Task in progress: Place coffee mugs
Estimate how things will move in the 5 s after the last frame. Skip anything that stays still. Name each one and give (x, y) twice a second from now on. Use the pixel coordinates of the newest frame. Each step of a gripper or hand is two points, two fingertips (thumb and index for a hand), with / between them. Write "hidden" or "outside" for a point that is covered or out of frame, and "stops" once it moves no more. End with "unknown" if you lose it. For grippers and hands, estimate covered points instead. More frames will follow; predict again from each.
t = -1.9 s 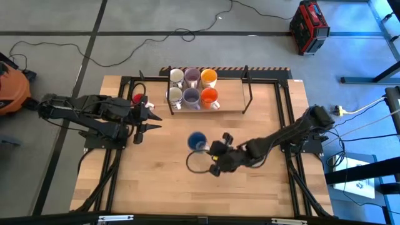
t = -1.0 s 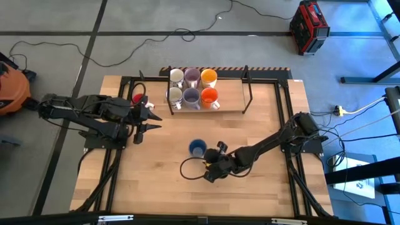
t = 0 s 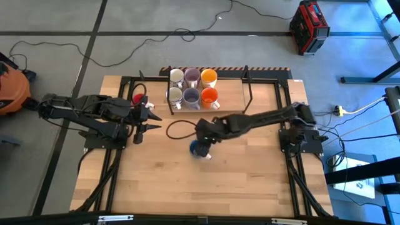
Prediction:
white mug with blue interior: (199, 149) (199, 149) (197, 149) (202, 143) (221, 113) (233, 83) (231, 80) (229, 78) (226, 83) stops
human hand: outside outside outside outside outside outside outside (36, 73)/(39, 81) (83, 44)/(83, 50) (93, 11)/(92, 18) outside
robot's left gripper: (162, 121)/(161, 126) (162, 121)/(161, 126) (162, 121)/(161, 126) (158, 117)/(158, 122) (156, 112)/(156, 118) (154, 102)/(156, 108) (153, 99)/(155, 104) stops
robot's right gripper: (199, 142)/(203, 136) (197, 144)/(201, 138) (200, 140)/(200, 140) (206, 135)/(207, 135) (227, 107)/(228, 107) (240, 78)/(240, 78) (240, 67)/(240, 67) (235, 73)/(235, 73) (231, 77)/(231, 77) stops

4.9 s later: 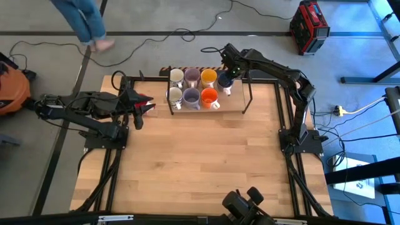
robot's left gripper: (154, 99)/(156, 104) (154, 99)/(156, 104) (153, 100)/(155, 105) (158, 97)/(161, 102) (144, 104)/(148, 110) (141, 108)/(144, 114) (143, 112)/(143, 114) (147, 119)/(147, 119) (162, 129)/(163, 130) (185, 146)/(185, 147) (201, 155)/(201, 156)
robot's right gripper: (229, 78)/(230, 77) (229, 76)/(232, 74) (224, 73)/(227, 69) (221, 112)/(222, 107) (232, 118)/(234, 114) (233, 118)/(235, 114) (233, 118)/(235, 114) (233, 119)/(234, 115) (235, 135)/(237, 130) (249, 152)/(250, 147) (253, 164)/(254, 159)

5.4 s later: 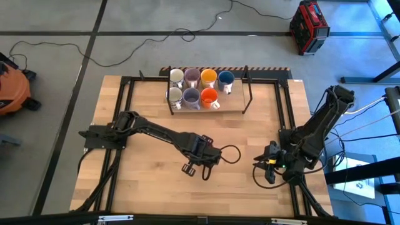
white mug with red interior: hidden hidden hidden (208, 152) (208, 153) (208, 154) (210, 155) (214, 155) (219, 139) (225, 119) (230, 98)
robot's left gripper: (201, 158)/(201, 158) (201, 158)/(201, 159) (201, 160)/(201, 161) (204, 154)/(201, 159) (192, 148)/(189, 153) (166, 137)/(165, 142) (161, 136)/(160, 141) (162, 135)/(161, 140) (162, 134)/(162, 139) stops
robot's right gripper: (253, 165)/(254, 161) (253, 165)/(254, 160) (253, 165)/(254, 161) (252, 165)/(253, 161) (230, 162)/(232, 155) (213, 154)/(219, 148) (210, 152)/(217, 146) (215, 150)/(215, 150) (230, 125)/(231, 125) (237, 99)/(237, 99) (238, 93)/(238, 93)

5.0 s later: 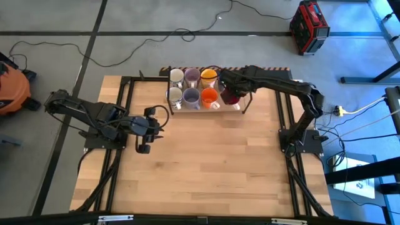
robot's left gripper: (164, 132)/(163, 137) (164, 132)/(163, 137) (164, 132)/(163, 137) (165, 132)/(164, 137) (166, 132)/(165, 137) (166, 131)/(165, 136) (166, 131)/(165, 136) (157, 132)/(157, 132) (155, 129)/(155, 129) (156, 129)/(156, 129) (152, 131)/(152, 131)
robot's right gripper: (238, 93)/(238, 93) (236, 96)/(236, 96) (233, 98)/(233, 98) (233, 96)/(233, 96) (231, 96)/(235, 93) (230, 90)/(234, 87) (209, 103)/(211, 98) (205, 122)/(205, 122) (222, 127)/(222, 127) (227, 134)/(227, 134) (241, 130)/(241, 130)

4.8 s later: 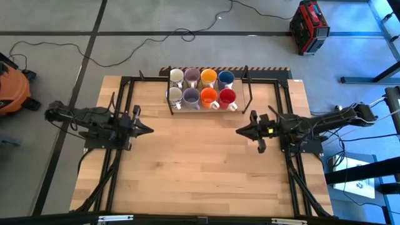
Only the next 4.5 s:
robot's right gripper: (235, 132)/(235, 132) (249, 128)/(249, 128) (252, 125)/(252, 125) (252, 124)/(252, 124) (252, 134)/(252, 134) stops

